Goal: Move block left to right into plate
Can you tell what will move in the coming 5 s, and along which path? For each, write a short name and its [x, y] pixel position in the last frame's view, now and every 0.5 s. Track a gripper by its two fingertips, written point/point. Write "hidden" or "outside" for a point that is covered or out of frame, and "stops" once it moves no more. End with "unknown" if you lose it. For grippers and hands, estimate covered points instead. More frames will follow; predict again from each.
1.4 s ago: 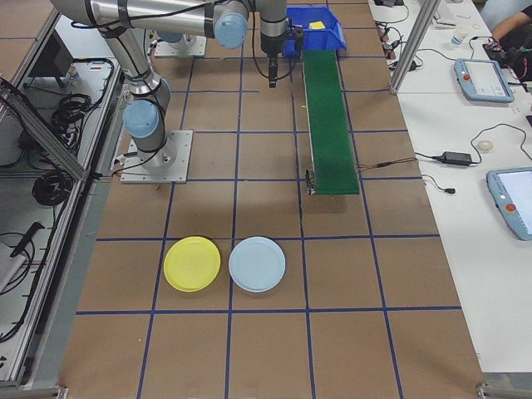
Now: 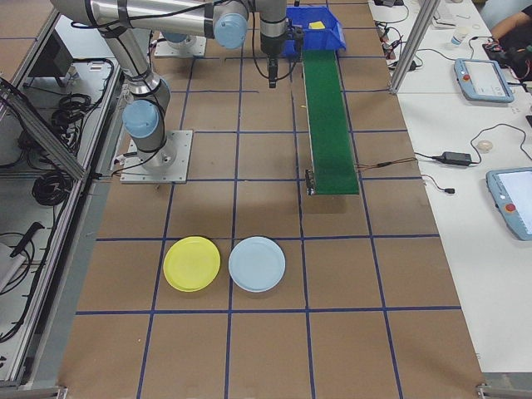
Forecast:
purple block: hidden hidden hidden hidden hidden [319, 42] [319, 49] [319, 57] hidden hidden hidden
left gripper: [273, 87]/[273, 81] [273, 87]/[273, 81] [273, 87]/[273, 81] [273, 87]/[273, 81] [273, 87]/[273, 81] [273, 87]/[273, 81] [282, 89]/[281, 82] [291, 91]/[290, 84] [303, 92]/[302, 85] [317, 92]/[316, 85] [327, 93]/[326, 85]
right gripper: outside outside outside [302, 25]/[303, 20] [311, 33]/[311, 27] [320, 41]/[320, 35] [322, 38]/[321, 31] [323, 32]/[322, 26] [323, 29]/[322, 23] stops

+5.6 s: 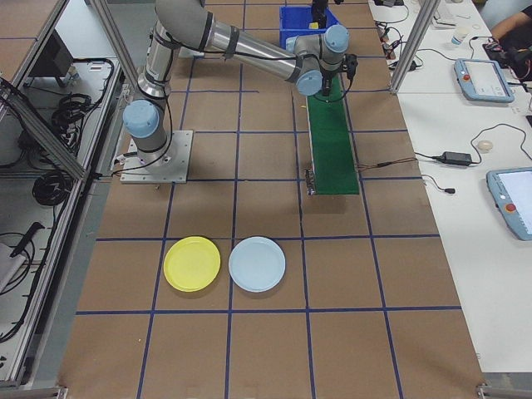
purple block: hidden hidden [322, 93] [327, 96] [324, 113] [305, 169] [284, 211] [263, 242] [248, 264] stops
yellow block: [317, 27] [317, 22] [317, 17] [314, 20] [314, 26] [319, 40] [321, 49] [320, 54] [320, 59] [321, 64] [321, 69]
left gripper: [326, 96]/[325, 88] [325, 97]/[325, 89] [324, 98]/[324, 90] [328, 101]/[327, 92] [326, 120]/[324, 110] [311, 176]/[304, 165] [293, 218]/[283, 206] [274, 249]/[263, 237] [269, 258]/[258, 246] [298, 213]/[291, 202] [318, 170]/[313, 160]
right gripper: [318, 29]/[318, 23] [318, 24]/[318, 18] [318, 19]/[318, 12] [315, 23]/[315, 15] [315, 29]/[314, 21] [320, 42]/[319, 35] [317, 39]/[316, 32] [309, 24]/[308, 17] [303, 12]/[303, 7] outside outside

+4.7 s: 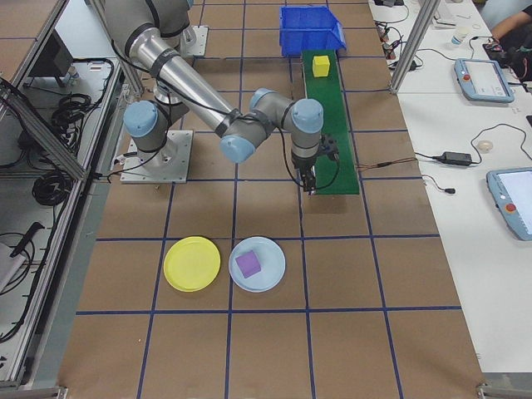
yellow block: [321, 66] [322, 71] [322, 76] [323, 82] [324, 87] [324, 92] [325, 98] [326, 104] [326, 117] [326, 131] [326, 145]
left gripper: [311, 194]/[305, 184] [323, 153]/[320, 143] [335, 111]/[334, 102] [335, 108]/[334, 99] [332, 108]/[332, 99] [329, 110]/[329, 100] [328, 110]/[328, 100] [327, 111]/[327, 100] [327, 122]/[326, 111] [328, 136]/[325, 125] [329, 150]/[323, 139]

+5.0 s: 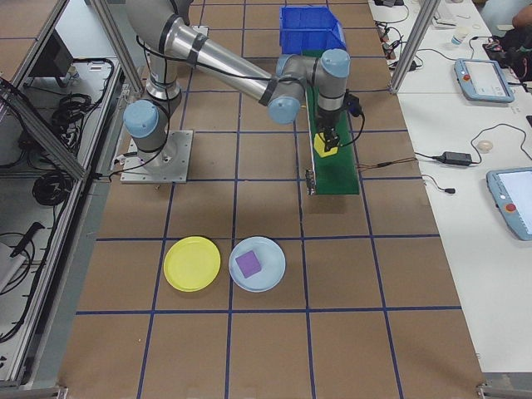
yellow block: [326, 145] [255, 210] [198, 260] [180, 271] stops
left gripper: [329, 150]/[323, 139] [255, 218]/[254, 206] [202, 269]/[202, 256] [204, 271]/[204, 257] [241, 232]/[241, 221] [270, 181]/[270, 171] [286, 111]/[287, 104] [283, 88]/[283, 81] [281, 72]/[281, 66] [282, 75]/[282, 69] [283, 78]/[284, 71]

